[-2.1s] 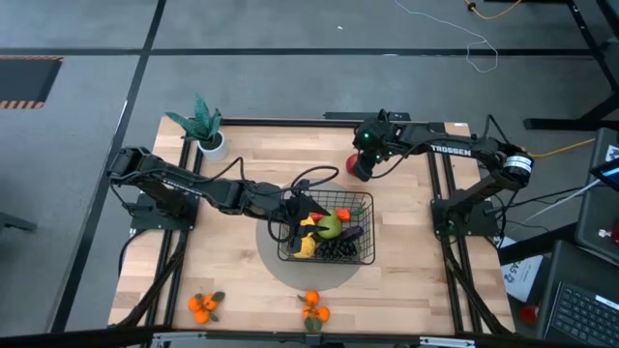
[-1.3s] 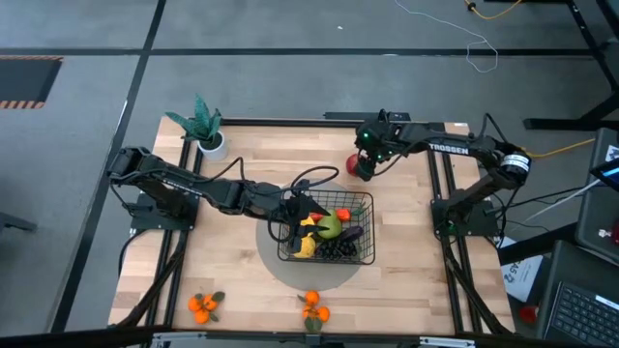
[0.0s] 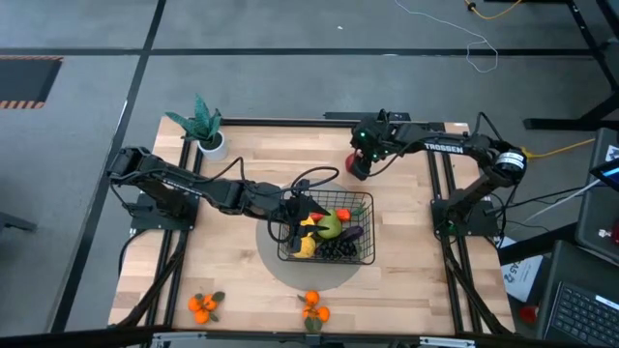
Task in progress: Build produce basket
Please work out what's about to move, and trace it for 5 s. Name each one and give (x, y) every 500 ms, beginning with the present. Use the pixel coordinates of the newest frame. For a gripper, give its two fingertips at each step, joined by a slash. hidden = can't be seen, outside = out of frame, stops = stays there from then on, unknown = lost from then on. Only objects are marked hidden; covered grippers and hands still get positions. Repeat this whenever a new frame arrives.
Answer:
red pomegranate: (355, 164) (355, 163) (355, 162) (352, 154) (364, 141) (368, 169) (367, 192) (358, 187) (356, 208) (355, 220) (353, 218)
robot's left gripper: (330, 215)/(329, 227) (330, 215)/(329, 227) (330, 215)/(329, 227) (330, 215)/(329, 227) (329, 215)/(328, 227) (329, 215)/(328, 227) (329, 215)/(328, 227) (329, 215)/(328, 227) (329, 215)/(328, 227) (311, 215)/(310, 227) (283, 211)/(282, 223)
robot's right gripper: (355, 162)/(361, 154) (355, 162)/(360, 154) (357, 158)/(358, 157) (355, 149)/(355, 149) (367, 134)/(367, 134) (373, 159)/(373, 159) (372, 184)/(372, 184) (365, 180)/(365, 180) (365, 202)/(365, 202) (359, 214)/(359, 214) (358, 213)/(358, 213)

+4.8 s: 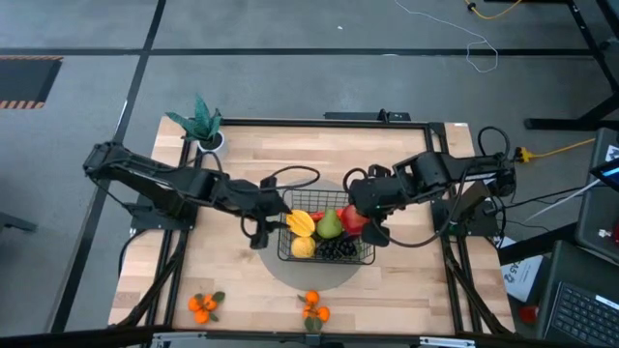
red pomegranate: (355, 219) (351, 216) (344, 216) (352, 240) (356, 246) stops
robot's left gripper: (293, 214)/(292, 226) (273, 221)/(271, 233) (264, 232)/(262, 244) (264, 232)/(262, 243) (264, 232)/(262, 243) (272, 233)/(270, 244) (232, 271)/(232, 282) (212, 299)/(214, 310) stops
robot's right gripper: (359, 213)/(359, 213) (354, 210)/(354, 210) (348, 211)/(349, 210) (348, 217)/(349, 205) (371, 227)/(372, 215) (390, 236)/(389, 224) (395, 239)/(394, 227) stops

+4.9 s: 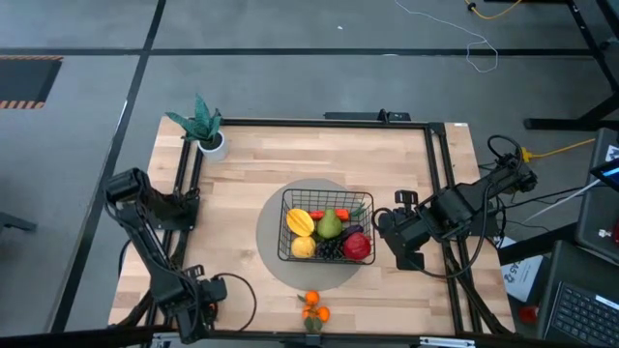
mandarin cluster with leaves: (204, 306) (204, 306) (203, 306) (207, 305) (221, 299) (270, 273) (297, 252) (324, 231) (330, 224) (323, 213) (323, 207)
robot's left gripper: (208, 299)/(210, 310) (206, 299)/(208, 310) (203, 296)/(205, 307) (205, 303)/(205, 304) (215, 298)/(215, 298) (274, 273)/(274, 273) (312, 228)/(312, 228) (323, 233)/(323, 233) (323, 222)/(323, 222) (320, 213)/(320, 213) (319, 207)/(320, 210)
robot's right gripper: (392, 241)/(392, 229) (391, 241)/(391, 230) (391, 241)/(391, 230) (391, 241)/(391, 230) (391, 241)/(391, 230) (391, 241)/(391, 230) (391, 241)/(391, 230) (390, 241)/(390, 230) (385, 244)/(385, 233) (362, 243)/(364, 232) (361, 244)/(363, 233)

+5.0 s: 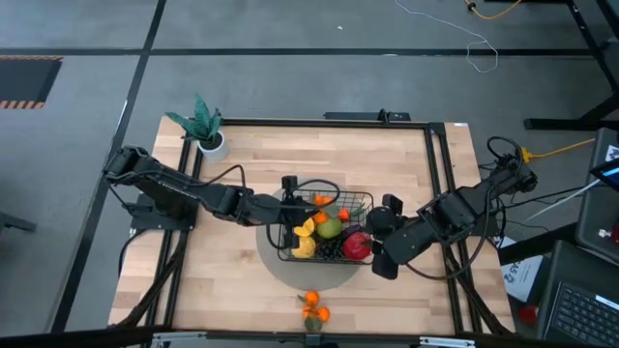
robot's left gripper: (319, 207)/(320, 210) (320, 206)/(320, 210) (310, 196)/(310, 201) (272, 184)/(273, 189) (240, 173)/(243, 177) (239, 175)/(241, 179) (235, 174)/(238, 176) (240, 184)/(240, 188) (240, 186)/(239, 190) (244, 181)/(244, 185) (245, 179)/(246, 183)
robot's right gripper: (361, 244)/(363, 233) (361, 244)/(363, 233) (362, 244)/(364, 233) (363, 244)/(365, 233) (354, 250)/(356, 239) (354, 259)/(355, 247) (353, 257)/(354, 245) (353, 257)/(354, 245) (333, 264)/(332, 251) (313, 304)/(309, 292) (310, 305)/(306, 294)

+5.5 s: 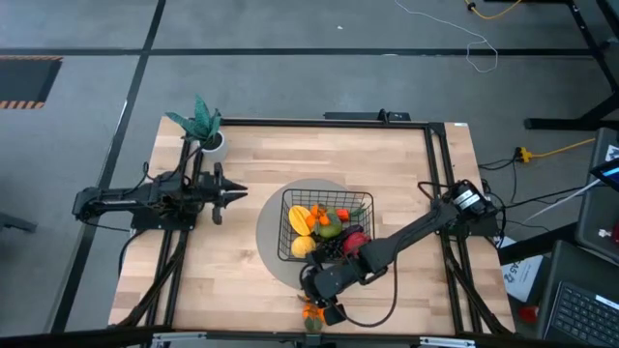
mandarin cluster with leaves: (313, 309) (313, 309) (314, 309) (315, 304) (316, 282) (328, 249) (348, 217) (358, 197) (352, 208) (347, 217) (351, 215)
robot's right gripper: (307, 303)/(303, 292) (310, 318)/(306, 307) (309, 314)/(307, 303) (309, 315)/(308, 314) (303, 294)/(303, 294) (338, 230)/(338, 230) (365, 183)/(365, 183) (356, 189)/(356, 189) (356, 201)/(359, 192) (354, 199)/(356, 190) (371, 211)/(374, 203)

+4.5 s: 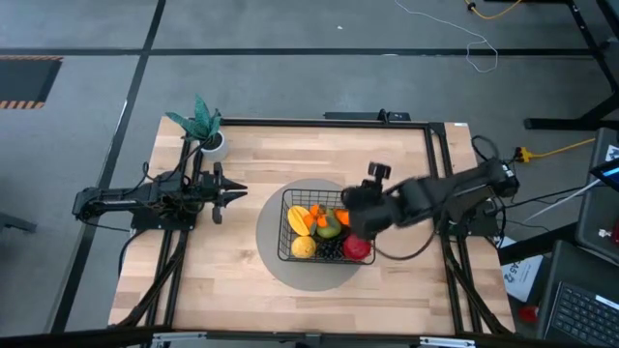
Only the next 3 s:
robot's right gripper: (354, 199)/(356, 190) (371, 211)/(374, 203) (379, 212)/(379, 203) (386, 206)/(386, 197) (391, 202)/(391, 194) stops

